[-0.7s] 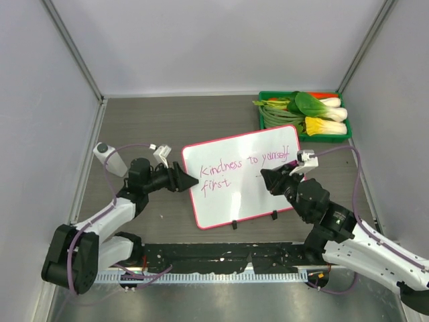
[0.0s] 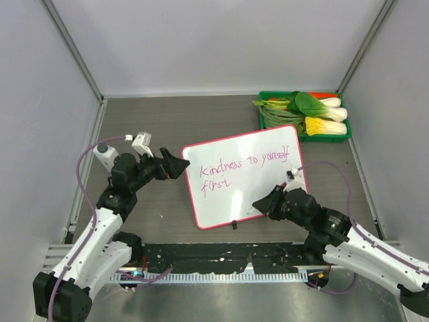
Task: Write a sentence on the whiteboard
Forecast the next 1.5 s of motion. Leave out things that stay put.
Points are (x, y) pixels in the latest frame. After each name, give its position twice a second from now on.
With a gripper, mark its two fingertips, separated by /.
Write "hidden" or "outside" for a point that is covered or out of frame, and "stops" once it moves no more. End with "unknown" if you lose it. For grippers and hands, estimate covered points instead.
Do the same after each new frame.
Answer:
white marker with magenta cap: (268, 198) (274, 223) (280, 233) (280, 233)
robot's left gripper: (171, 161)/(188, 161) (168, 158)/(186, 156) (166, 158)/(184, 153) (167, 159)/(186, 152)
robot's right gripper: (254, 205)/(256, 205) (258, 227)/(261, 229) (256, 215)/(270, 224) (227, 174)/(247, 174)

